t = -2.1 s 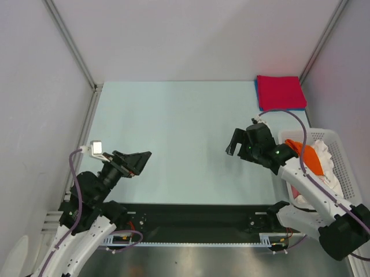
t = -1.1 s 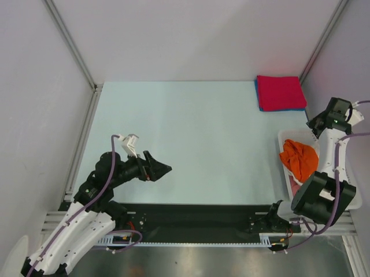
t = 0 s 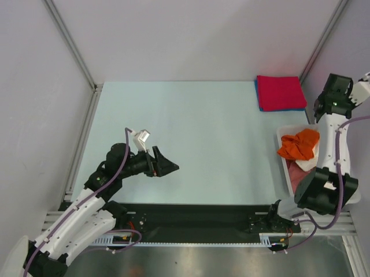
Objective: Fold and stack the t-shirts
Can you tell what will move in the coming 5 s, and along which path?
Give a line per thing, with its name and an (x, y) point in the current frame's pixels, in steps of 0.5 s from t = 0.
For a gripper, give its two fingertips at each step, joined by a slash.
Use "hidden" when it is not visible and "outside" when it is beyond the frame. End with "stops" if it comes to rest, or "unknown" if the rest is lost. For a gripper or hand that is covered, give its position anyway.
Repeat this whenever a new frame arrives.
white t-shirt with red Coca-Cola print: (327, 156) (316, 113) (270, 75) (212, 153) (209, 160) (209, 160) (209, 160) (207, 158) (184, 145) (128, 114) (166, 150)
robot's left gripper: (168, 165)/(178, 166) (164, 167)/(174, 166) (154, 162)/(164, 162) (142, 165)/(151, 166) (168, 168)/(179, 166) (180, 143)/(194, 140) (180, 156)/(192, 153) (185, 158)/(187, 158) (156, 121)/(156, 121) (101, 87)/(101, 87) (180, 163)/(180, 163)
robot's right gripper: (341, 113)/(341, 113) (363, 50)/(363, 50) (304, 17)/(304, 17) (206, 134)/(207, 134) (193, 138)/(194, 139) (218, 130)/(229, 134) (231, 165)/(245, 172) (233, 164)/(239, 167) (207, 113)/(207, 113) (189, 80)/(189, 80) (240, 146)/(240, 146)

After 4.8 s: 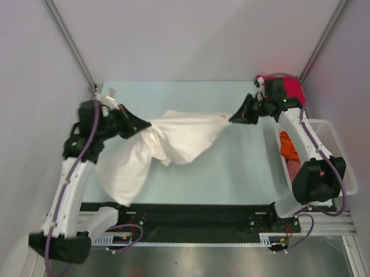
white t-shirt with red Coca-Cola print: (159, 147) (181, 155) (186, 156) (186, 156) (185, 153) (184, 150) (184, 149) (185, 150) (188, 150) (190, 150) (196, 151)
robot's left gripper: (151, 124)/(151, 124) (208, 170)/(208, 170) (169, 165)/(183, 162) (144, 179)/(156, 169) (140, 176)/(151, 166) (117, 141)/(131, 132) (132, 167)/(142, 159) (150, 166)/(160, 160) (150, 164)/(160, 158) (149, 163)/(159, 157) (147, 163)/(158, 157)
robot's right gripper: (230, 121)/(230, 121) (244, 130)/(244, 130) (242, 117)/(254, 121) (229, 152)/(243, 154) (225, 160)/(226, 161) (188, 128)/(200, 132) (222, 160)/(227, 162) (216, 157)/(219, 159) (223, 157)/(223, 157) (257, 159)/(257, 159) (268, 155)/(268, 155)

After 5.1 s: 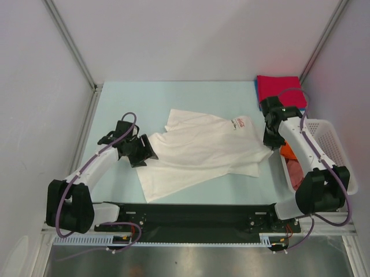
white t-shirt with red Coca-Cola print: (198, 151) (201, 152) (199, 150) (196, 147) (195, 145) (195, 145) (195, 145) (191, 145) stops
robot's left gripper: (147, 164)/(157, 158) (145, 168)/(158, 160) (146, 171)/(158, 161) (129, 137)/(141, 129) (125, 167)/(137, 158) (143, 166)/(153, 158) (148, 165)/(157, 157) (147, 164)/(157, 156) (147, 164)/(157, 156) (146, 165)/(156, 158) (137, 163)/(148, 155)
robot's right gripper: (273, 149)/(273, 149) (248, 141)/(261, 141) (207, 152)/(218, 153) (182, 126)/(192, 128) (216, 144)/(228, 146) (247, 164)/(261, 170) (243, 168)/(257, 174) (230, 177)/(230, 177) (236, 150)/(238, 152) (235, 154)/(249, 157) (224, 168)/(231, 169)

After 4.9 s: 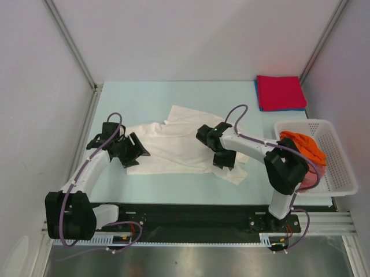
white t-shirt with red Coca-Cola print: (190, 145) (190, 145) (190, 145) (190, 145) (190, 145) (190, 145) (190, 145) (190, 145) (189, 145) (189, 142) (187, 121)
robot's left gripper: (139, 162)/(149, 154) (137, 165)/(147, 157) (136, 164)/(146, 156) (137, 164)/(147, 156) (137, 166)/(146, 158) (137, 166)/(146, 158) (131, 166)/(140, 158) (125, 179)/(131, 171) (127, 178)/(130, 173) (123, 159)/(123, 159) (96, 93)/(96, 93)
robot's right gripper: (224, 167)/(231, 169) (221, 167)/(227, 168) (221, 169)/(228, 171) (225, 169)/(231, 171) (232, 173)/(236, 175) (235, 174)/(236, 174) (237, 168)/(237, 168) (231, 161)/(231, 161) (231, 156)/(231, 156) (238, 138)/(238, 138) (250, 95)/(250, 95)

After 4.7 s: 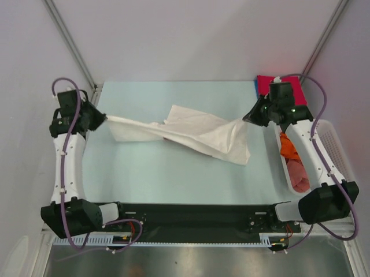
white t-shirt with red Coca-Cola print: (190, 133) (185, 112) (179, 91) (179, 101) (187, 146) (197, 156) (196, 150) (194, 148) (193, 155) (193, 158) (193, 160)
robot's left gripper: (105, 118)/(105, 118) (96, 66)/(96, 66) (76, 14)/(76, 14) (14, 37)/(14, 37) (95, 56)/(95, 56) (135, 113)/(135, 113) (132, 90)/(132, 90) (131, 95)/(131, 95) (129, 109)/(129, 109) (129, 121)/(129, 121) (128, 123)/(128, 123)
robot's right gripper: (244, 119)/(244, 119) (261, 67)/(261, 67) (297, 13)/(297, 13) (343, 5)/(343, 5) (277, 38)/(277, 38) (249, 73)/(249, 73) (241, 65)/(241, 65) (239, 75)/(239, 75) (251, 95)/(251, 95) (253, 120)/(253, 120) (252, 131)/(252, 131)

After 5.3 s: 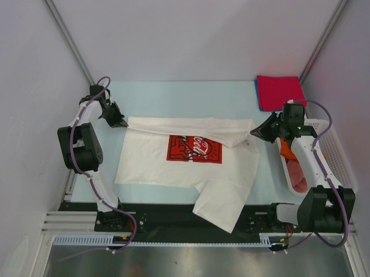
robot's left gripper: (127, 125)/(127, 125) (127, 129)/(127, 129) (127, 132)/(127, 132) (127, 134)/(127, 134) (126, 136)/(127, 135) (122, 130)/(126, 127) (138, 129)/(140, 126) (137, 129)/(140, 127) (137, 129)/(139, 127) (132, 130)/(138, 126) (139, 157)/(144, 154)
robot's right gripper: (252, 132)/(252, 132) (251, 136)/(251, 136) (251, 140)/(251, 140) (249, 146)/(249, 146) (248, 158)/(248, 158) (251, 138)/(262, 147) (252, 123)/(256, 125) (250, 121)/(251, 122) (255, 122)/(256, 123) (243, 127)/(258, 131) (226, 156)/(236, 156)

